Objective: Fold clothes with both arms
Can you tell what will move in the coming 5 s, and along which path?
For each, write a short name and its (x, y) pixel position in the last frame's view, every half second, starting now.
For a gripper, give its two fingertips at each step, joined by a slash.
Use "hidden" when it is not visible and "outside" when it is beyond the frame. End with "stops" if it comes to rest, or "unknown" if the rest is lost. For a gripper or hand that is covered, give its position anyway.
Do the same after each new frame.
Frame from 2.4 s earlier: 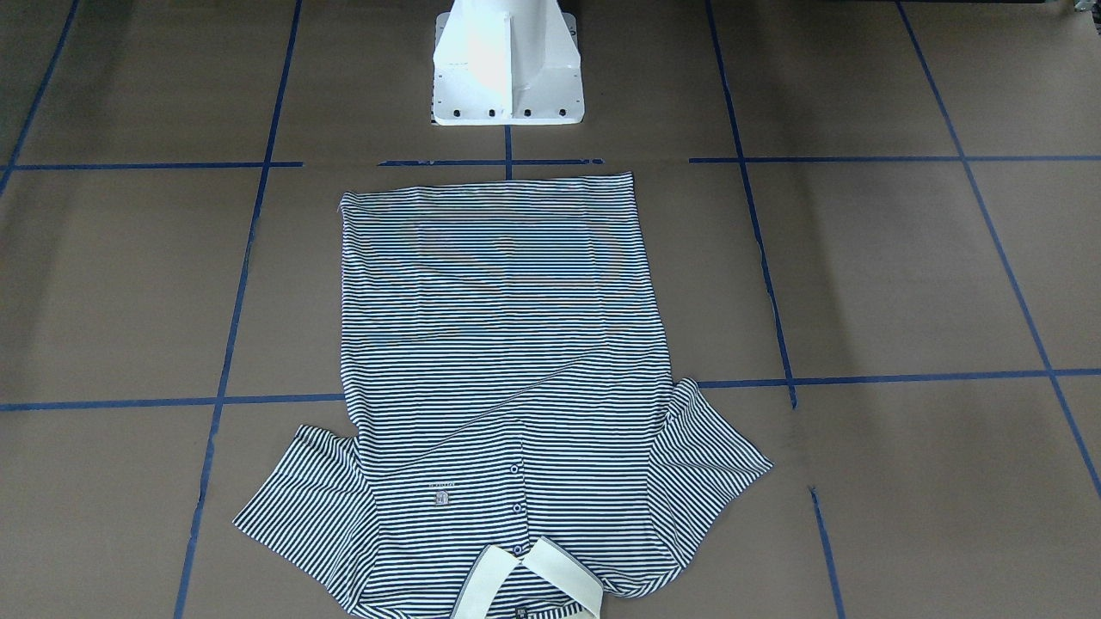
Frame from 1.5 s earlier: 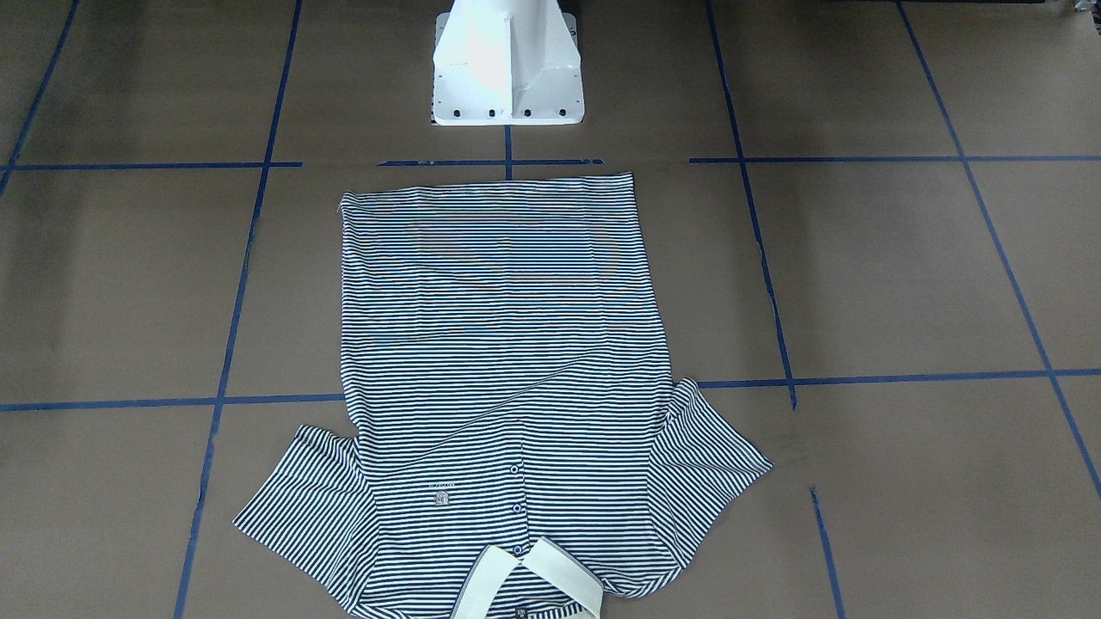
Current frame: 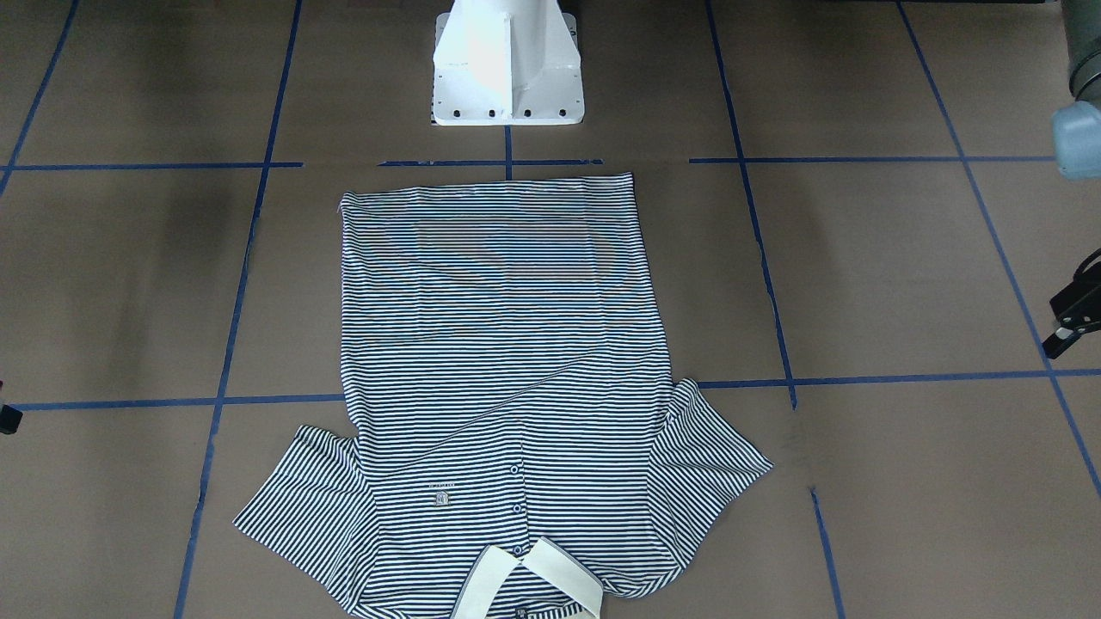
robot's left gripper: outside/(1054, 354) (1014, 410)/(935, 391) (963, 422)/(889, 405) (955, 422)/(881, 404) (954, 421)/(880, 403) (953, 419)/(879, 401) (952, 418)/(878, 400) (948, 414)/(875, 396) (949, 411)/(876, 394) (944, 409)/(872, 392) (891, 422)/(821, 412)
robot's right gripper: (14, 424)/outside (150, 502)/(78, 504) (265, 509)/(196, 508) (275, 521)/(212, 521) (273, 520)/(216, 522) (263, 523)/(227, 525) (250, 528)/(249, 528) (308, 509)/(308, 509) (415, 496)/(414, 496) (469, 515)/(468, 516) (489, 497)/(436, 508)

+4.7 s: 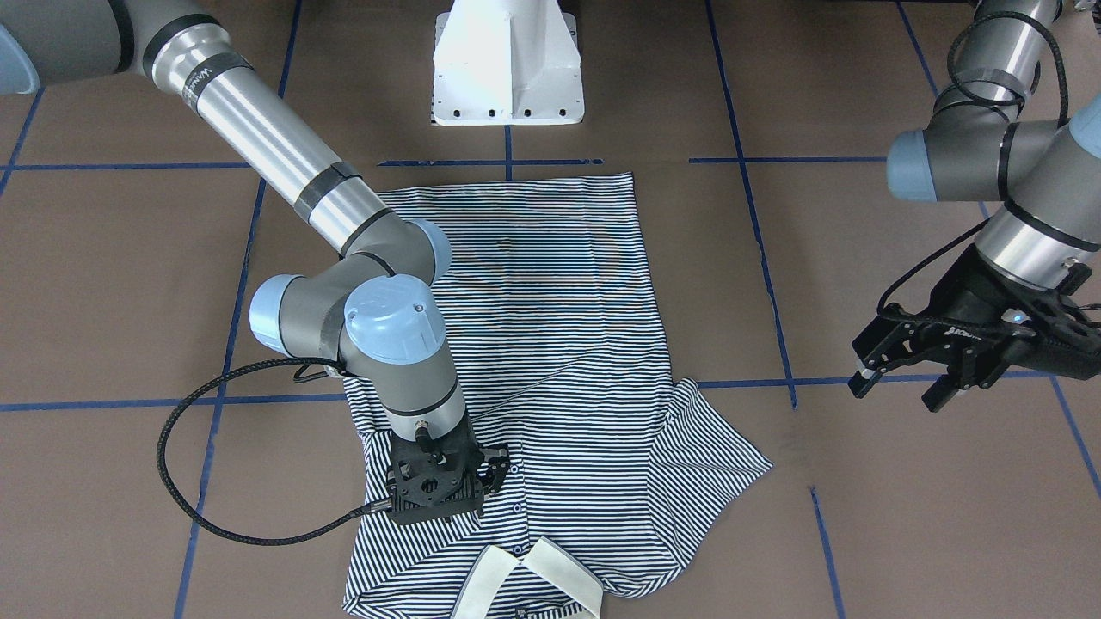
robot's left gripper: (926, 409)/(856, 395) (845, 437)/(778, 436) (797, 458)/(738, 473) (794, 456)/(737, 473) (789, 457)/(734, 474) (782, 462)/(734, 476) (755, 474)/(751, 475) (729, 466)/(728, 466) (630, 460)/(629, 461) (589, 467)/(587, 468) (600, 462)/(558, 474)
robot's right gripper: (479, 512)/(456, 516) (482, 469)/(409, 481) (434, 416)/(357, 423) (428, 413)/(351, 420) (427, 413)/(350, 420) (426, 413)/(350, 420) (423, 414)/(347, 421) (422, 415)/(346, 421) (421, 413)/(344, 420) (409, 404)/(334, 411) (400, 402)/(325, 408)

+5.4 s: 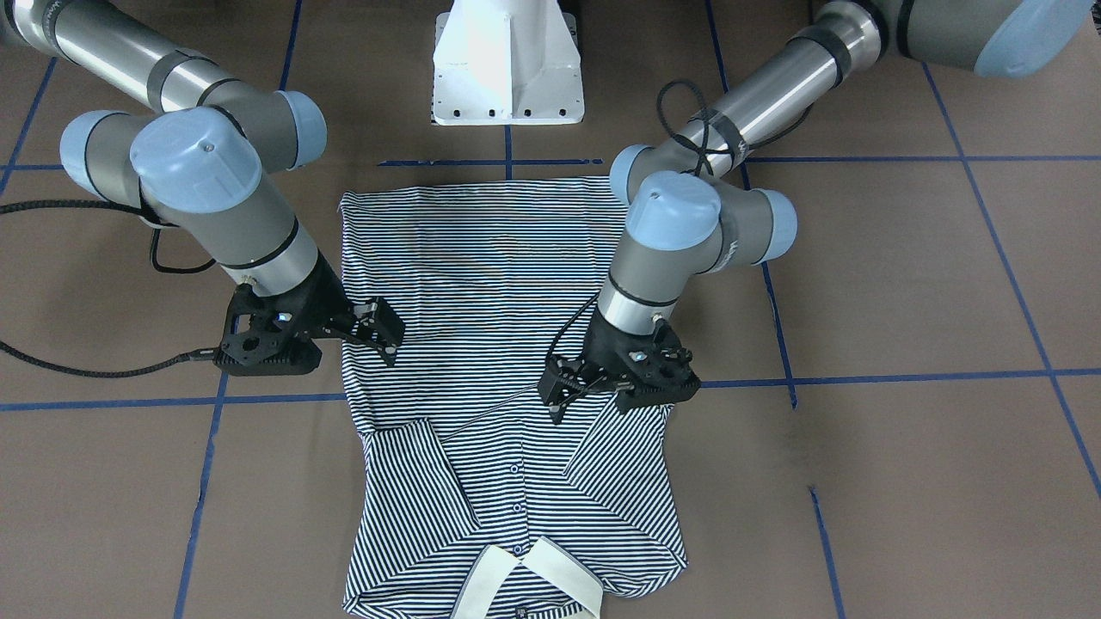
robot's left gripper: (617, 410)/(555, 418) (665, 325)/(605, 325) (664, 291)/(605, 289) (663, 292)/(604, 290) (661, 291)/(602, 288) (659, 289)/(599, 286) (659, 290)/(600, 287) (654, 260)/(597, 263) (636, 183)/(587, 198) (647, 177)/(601, 194) (645, 179)/(600, 196)
robot's right gripper: (391, 359)/(323, 361) (376, 284)/(316, 282) (376, 226)/(321, 225) (383, 209)/(329, 208) (376, 214)/(324, 211) (360, 216)/(338, 215) (352, 211)/(352, 211) (359, 198)/(358, 198) (358, 182)/(358, 182) stops

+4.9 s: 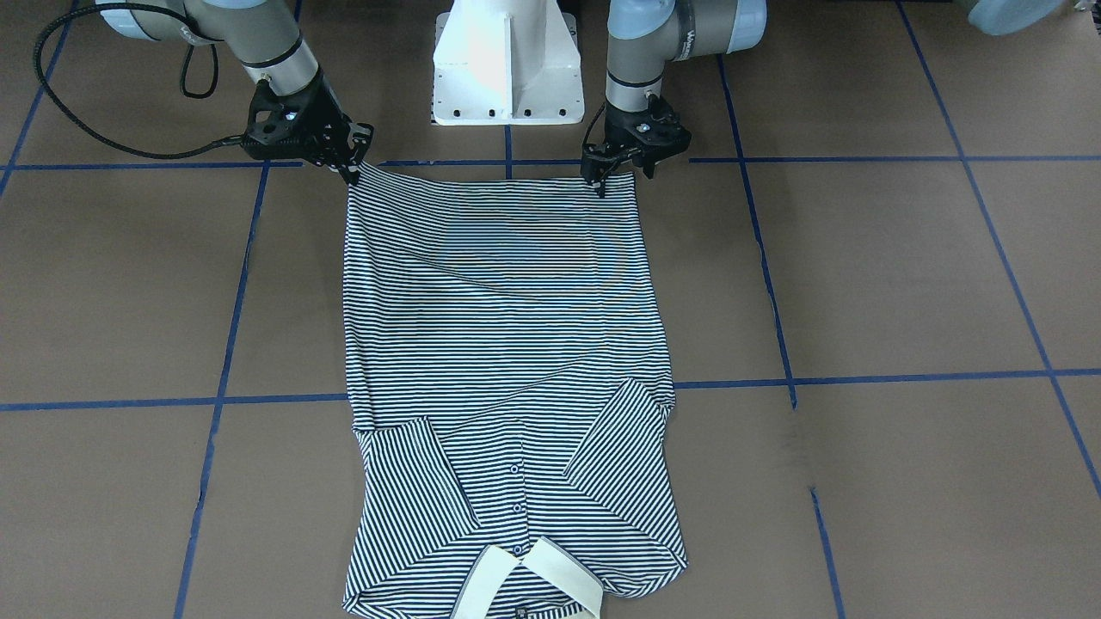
robot's left gripper: (645, 179)/(600, 196) (642, 177)/(598, 193) (635, 181)/(604, 192) (622, 185)/(612, 189) (617, 186)/(617, 186) (633, 183)/(627, 185) (658, 171)/(616, 187) (654, 165)/(609, 182) (651, 167)/(610, 183) (633, 176)/(625, 179) (626, 176)/(626, 176)

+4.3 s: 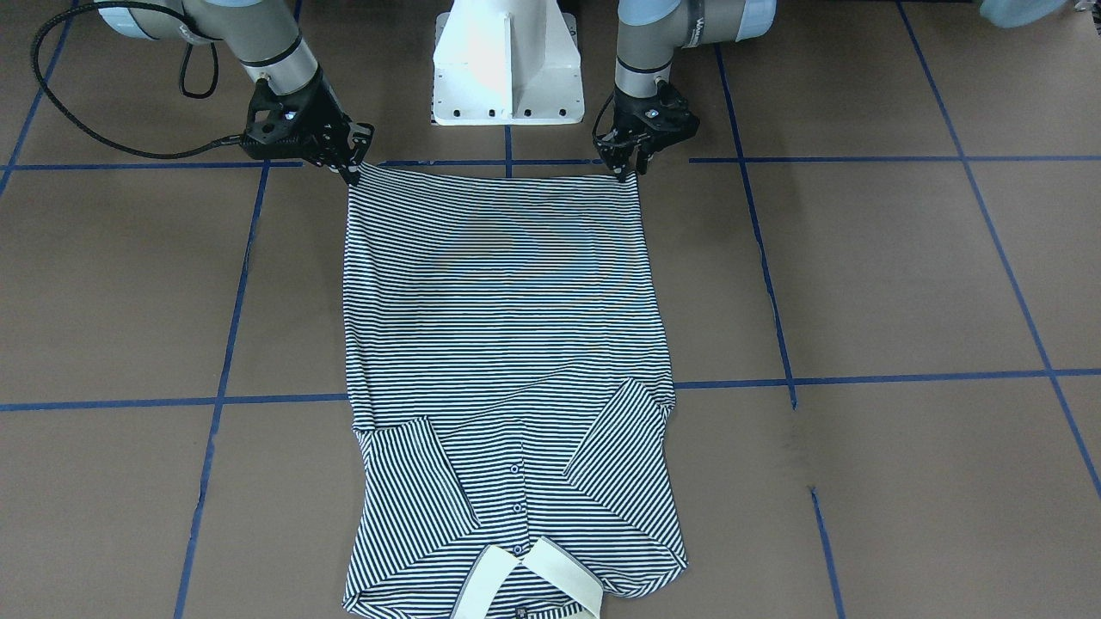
striped polo shirt: (507, 399) (507, 396) (506, 393) (499, 348) (489, 293) (487, 292) (490, 334) (490, 351) (490, 360) stops
robot's left gripper: (642, 172)/(617, 182) (628, 177)/(627, 178) (621, 163)/(620, 164) (609, 108)/(608, 109) (599, 43)/(598, 43) (609, 68)/(609, 68) (634, 156)/(633, 156) (652, 226)/(652, 226) (667, 322)/(666, 322) (685, 353)/(685, 353) (669, 364)/(669, 364)
robot's right gripper: (356, 182)/(356, 182) (355, 183)/(354, 183) (352, 175)/(351, 175) (335, 116)/(335, 116) (336, 69)/(336, 69) (352, 124)/(351, 124) (329, 234)/(329, 234) (327, 306)/(327, 306) (327, 380)/(326, 380) (323, 417)/(323, 417) (311, 426)/(310, 426)

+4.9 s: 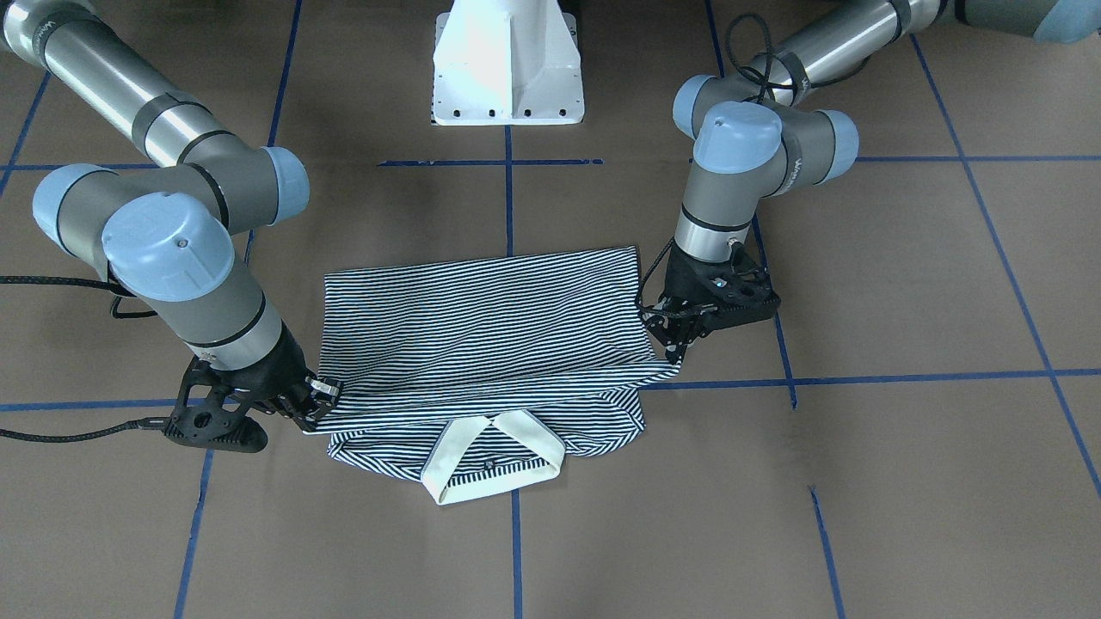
striped polo shirt: (489, 366) (489, 368) (489, 369) (489, 370) (489, 370) (489, 370) (489, 370) (488, 369) (484, 366) (454, 331) (424, 295)
robot's left gripper: (673, 362)/(672, 362) (670, 366)/(669, 366) (682, 360)/(644, 368) (679, 337)/(620, 345) (666, 311)/(605, 316) (661, 304)/(599, 307) (657, 300)/(595, 303) (659, 301)/(598, 304) (660, 303)/(599, 306) (654, 297)/(592, 299) (646, 290)/(584, 291)
robot's right gripper: (314, 425)/(313, 425) (312, 427)/(311, 427) (326, 429)/(311, 429) (348, 408)/(285, 409) (347, 315)/(287, 316) (366, 288)/(309, 289) (367, 291)/(312, 291) (350, 294)/(329, 294) (334, 279)/(333, 279) (293, 185)/(292, 185) (320, 112)/(315, 112)

